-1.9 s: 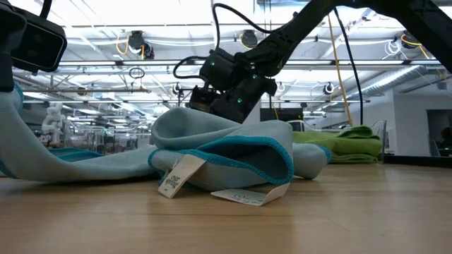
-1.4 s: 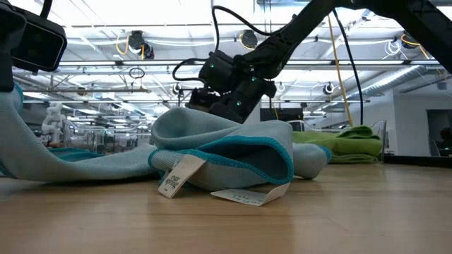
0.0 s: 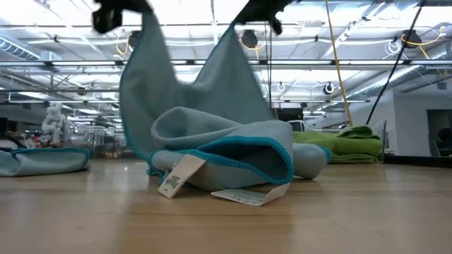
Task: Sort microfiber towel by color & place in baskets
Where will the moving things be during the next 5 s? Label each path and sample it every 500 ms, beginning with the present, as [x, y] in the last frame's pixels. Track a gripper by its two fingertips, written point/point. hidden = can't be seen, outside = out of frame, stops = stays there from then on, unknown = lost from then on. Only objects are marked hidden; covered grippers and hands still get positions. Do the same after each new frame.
light blue towel with teal trim: [194, 102] [209, 69] [223, 35] [222, 93] [220, 132] [220, 146] [220, 153] [220, 156] stops
white paper piece: hidden hidden [411, 132] [352, 163] [337, 171] [337, 171] [337, 171] [337, 171] [337, 171] [337, 171] [333, 170]
robot's left gripper: [154, 13]/[154, 13] outside outside [181, 8]/[181, 8] [192, 74]/[192, 74] [180, 104]/[180, 104] [193, 102]/[193, 102] [180, 105]/[186, 105] [193, 116]/[196, 114] [188, 150]/[192, 150] [181, 167]/[185, 166]
robot's right gripper: [236, 20]/[236, 20] outside outside [268, 26]/[268, 26] [262, 82]/[262, 82] [265, 99]/[265, 99] [256, 97]/[258, 98] [273, 87]/[280, 95] [292, 104]/[297, 112] [295, 153]/[295, 154] [287, 179]/[287, 179]

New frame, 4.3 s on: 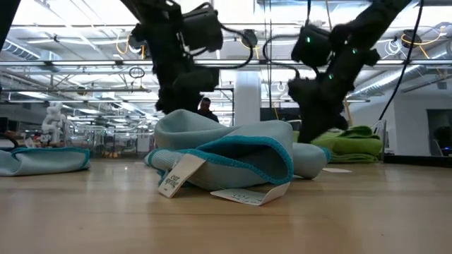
light blue towel with teal trim: [220, 158] [220, 158] [220, 159] [235, 163] [247, 165] [251, 165] [251, 165] [251, 165] [251, 165] [254, 157] [256, 144]
white paper piece: [337, 171] [337, 171] [326, 170] [363, 174] [386, 175] [387, 174] [388, 173] [390, 173] [392, 172] [391, 166] hidden
robot's left gripper: [193, 139]/[196, 138] [186, 161]/[190, 161] [175, 173]/[178, 172] [168, 177]/[172, 173] [181, 140]/[185, 134] [174, 135]/[180, 129] [165, 132]/[172, 124] [166, 132]/[174, 124] [167, 132]/[174, 125] [213, 77]/[218, 65] [240, 52]/[244, 41]
robot's right gripper: [299, 145]/[300, 146] [284, 164]/[284, 164] [295, 185]/[295, 185] [332, 201]/[332, 201] [339, 151]/[341, 152] [379, 154]/[394, 159] [367, 165]/[386, 176] [361, 170]/[379, 183] [386, 197]/[387, 197] [360, 116]/[360, 116] [325, 65]/[325, 65]

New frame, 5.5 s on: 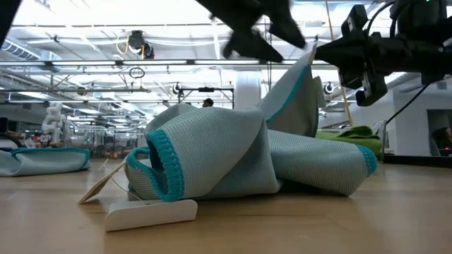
light blue towel with teal trim: [258, 131] [258, 130] [265, 127] [291, 115] [297, 112] stops
robot's left gripper: [284, 59]/[305, 44] [295, 74]/[307, 70] [319, 62]/[319, 62] [306, 33]/[306, 31] [300, 29]/[300, 28] [295, 31]/[295, 30] [294, 30]/[294, 27] [294, 29]/[294, 27] [295, 32]/[295, 31] [296, 54]/[301, 37] [289, 38]/[298, 10]
robot's right gripper: [312, 53]/[312, 53] [312, 49]/[312, 49] [319, 28]/[319, 43] outside/[331, 24] [317, 12]/[306, 23] [323, 16]/[315, 16] [306, 30]/[300, 24] [298, 32]/[293, 26] [296, 31]/[296, 31] [305, 24]/[305, 24] [309, 20]/[309, 20]

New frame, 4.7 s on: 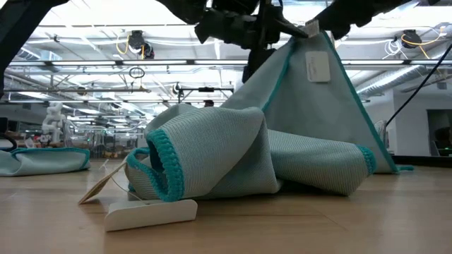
light blue towel with teal trim: [299, 114] [300, 114] [307, 120] [310, 125] [313, 131] [314, 136] [314, 140] [314, 141] [309, 140] [287, 124] [280, 120]
robot's left gripper: [300, 54]/[305, 34] [270, 38]/[283, 9] [273, 65]/[293, 48] [302, 139]/[316, 134] [221, 102]/[227, 103] [270, 100]/[280, 95] [267, 142]/[291, 143] [270, 168]/[295, 171] [241, 166]/[242, 166] [233, 50]/[233, 49] [224, 99]/[223, 94]
robot's right gripper: [307, 25]/[307, 26] [312, 24]/[312, 24] [310, 43]/[310, 43] [309, 45]/[309, 45] [323, 65]/[323, 65] [324, 76]/[324, 76] [324, 85]/[324, 85] [323, 88]/[323, 88] [324, 89]/[324, 89] [337, 69]/[337, 69] [342, 82]/[342, 82]

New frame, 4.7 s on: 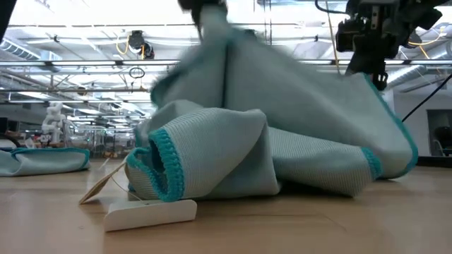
light blue towel with teal trim: [272, 109] [288, 129] [300, 145] [300, 145] [300, 145] [300, 145] [300, 145] [297, 144] [271, 126] [243, 108] [232, 101]
robot's left gripper: [225, 37]/[225, 36] [216, 113]/[217, 106] [182, 145]/[182, 143] [198, 148]/[198, 151] [201, 147]/[202, 149] [199, 163]/[200, 168] [204, 161]/[205, 163] [203, 149]/[203, 149] [196, 72]/[196, 71] [190, 28]/[190, 28] [163, 22]/[163, 22]
robot's right gripper: [345, 77]/[345, 77] [342, 81]/[342, 81] [342, 81]/[342, 81] [342, 81]/[342, 81] [344, 82]/[344, 82] [346, 83]/[346, 84] [346, 84]/[346, 84] [346, 84]/[346, 84] [302, 45]/[302, 45] [286, 30]/[286, 30] [298, 36]/[298, 36]

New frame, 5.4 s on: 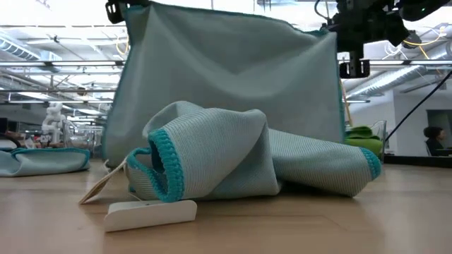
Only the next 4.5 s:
light blue towel with teal trim: [226, 95] [228, 104] [232, 119] [228, 142] [226, 153] [230, 158] [231, 165] stops
robot's left gripper: [148, 8]/[148, 8] [128, 22]/[127, 22] [132, 57]/[132, 56] [125, 99]/[126, 98] [138, 113]/[138, 113] [138, 120]/[138, 120] [139, 122]/[144, 119] [121, 120]/[133, 110] [123, 135]/[131, 127] [119, 162]/[119, 162]
robot's right gripper: [322, 32]/[322, 32] [370, 52]/[370, 52] [343, 92]/[343, 92] [326, 121]/[326, 121] [319, 135]/[319, 135] [313, 134]/[313, 134] [311, 132]/[315, 135] [306, 108]/[313, 116] [319, 127]/[321, 130] [319, 156]/[319, 156]

